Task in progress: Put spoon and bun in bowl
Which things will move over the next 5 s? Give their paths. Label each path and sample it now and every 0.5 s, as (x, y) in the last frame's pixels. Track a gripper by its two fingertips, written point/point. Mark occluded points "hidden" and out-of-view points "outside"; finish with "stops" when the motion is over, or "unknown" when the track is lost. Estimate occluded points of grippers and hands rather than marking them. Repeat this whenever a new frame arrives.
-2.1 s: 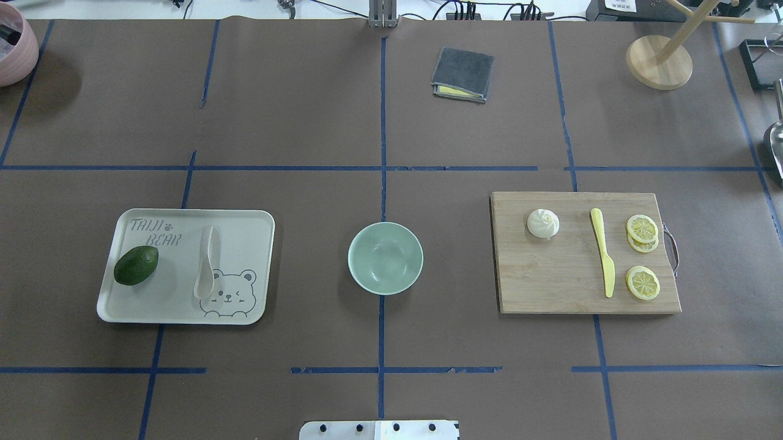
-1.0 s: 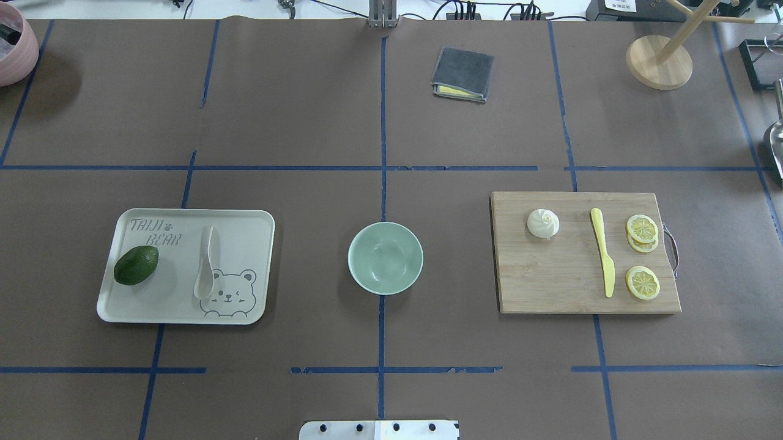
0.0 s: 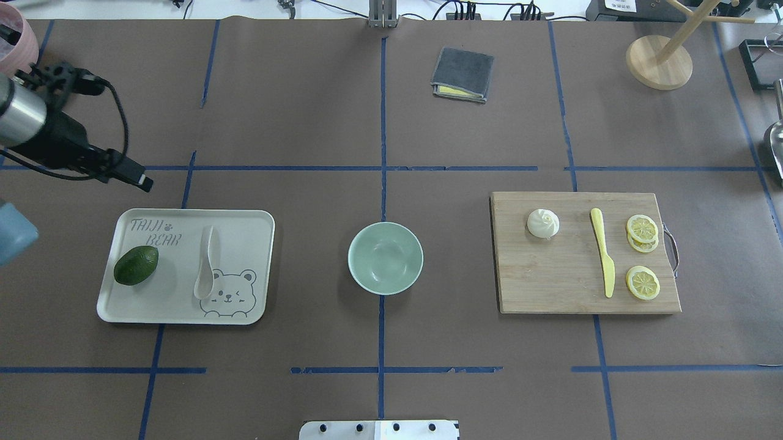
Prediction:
white soup spoon: (207, 264) (207, 264) (205, 264) (203, 265) (201, 265) (265, 259) (338, 253) (391, 250) (394, 243) (387, 247) (386, 248)
robot's left gripper: (132, 192)/(171, 199) (184, 227)/(223, 229) (188, 239)/(225, 241) (191, 242)/(222, 243) (199, 244)/(212, 245) (226, 234)/(229, 234) (317, 217)/(320, 216) (383, 216)/(386, 215) (383, 205)/(386, 205) (347, 211)/(369, 209) (281, 198)/(326, 199)
robot's right gripper: outside outside outside outside outside outside outside outside (782, 186)/outside (729, 191)/(765, 187) (618, 203)/(656, 204)

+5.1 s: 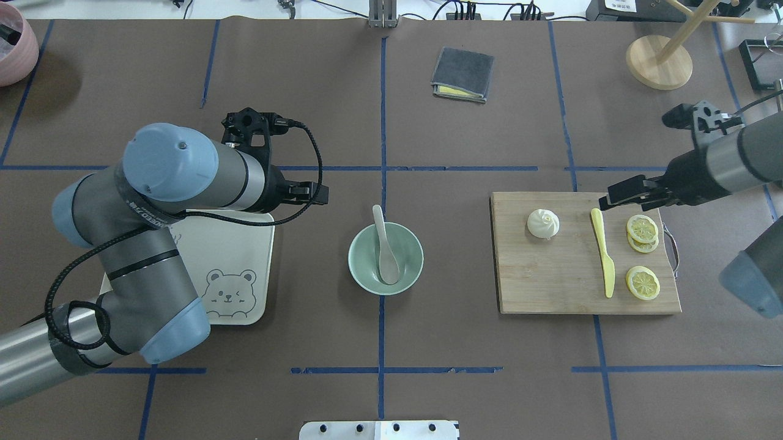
white steamed bun: (543, 224) (543, 224) (543, 224) (543, 224) (543, 224) (543, 224) (542, 224) (535, 221) (510, 211) (455, 215) (415, 235)
robot's left gripper: (275, 197)/(321, 199) (263, 197)/(309, 200) (261, 198)/(307, 200) (261, 198)/(307, 200) (260, 198)/(306, 200) (257, 200)/(303, 202) (255, 201)/(301, 203) (254, 201)/(300, 203) (253, 201)/(299, 203) (241, 195)/(287, 197) (227, 181)/(274, 183)
robot's right gripper: (602, 206)/(641, 207) (550, 214)/(591, 214) (537, 217)/(578, 216) (530, 229)/(570, 227) (530, 232)/(567, 229) (529, 231)/(564, 228) (526, 227)/(557, 225) (525, 225)/(549, 223) (502, 211)/(518, 210) (449, 209)/(466, 210) (401, 236)/(418, 237)

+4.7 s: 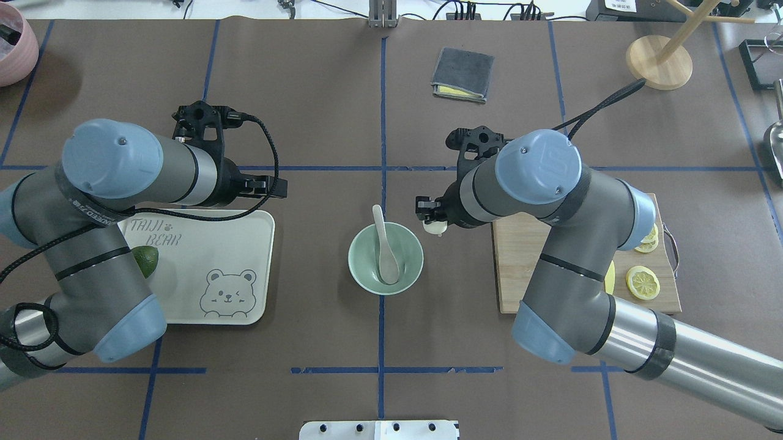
white steamed bun: (436, 221) (406, 241) (390, 255) (385, 278) stops
robot's left gripper: (235, 190)/(282, 192) (226, 179)/(273, 181) (225, 179)/(272, 181) (218, 180)/(265, 183) (166, 156)/(213, 167) (39, 112)/(86, 134) outside outside outside outside outside
robot's right gripper: (430, 217)/(447, 219) (392, 242)/(410, 244) (378, 252)/(402, 255) (372, 248)/(416, 253) (451, 214)/(497, 220) (593, 180)/(637, 179) (720, 161)/(765, 152) outside outside outside outside

